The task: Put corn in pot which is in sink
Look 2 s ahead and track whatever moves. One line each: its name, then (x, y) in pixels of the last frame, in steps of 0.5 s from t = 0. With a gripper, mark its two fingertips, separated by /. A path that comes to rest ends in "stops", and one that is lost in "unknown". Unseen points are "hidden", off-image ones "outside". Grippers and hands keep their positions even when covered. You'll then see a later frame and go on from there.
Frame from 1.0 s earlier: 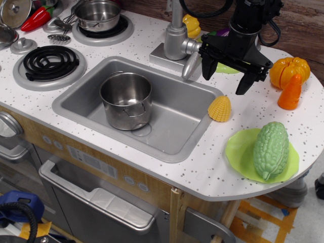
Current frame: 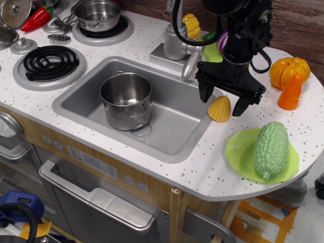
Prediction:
yellow toy corn: (220, 109) (218, 109) (190, 86) (155, 75) (135, 68)
black robot gripper: (204, 102)/(236, 115) (207, 104)/(230, 114) (182, 79)/(201, 92) (148, 68)/(164, 82) (128, 61)/(142, 76)

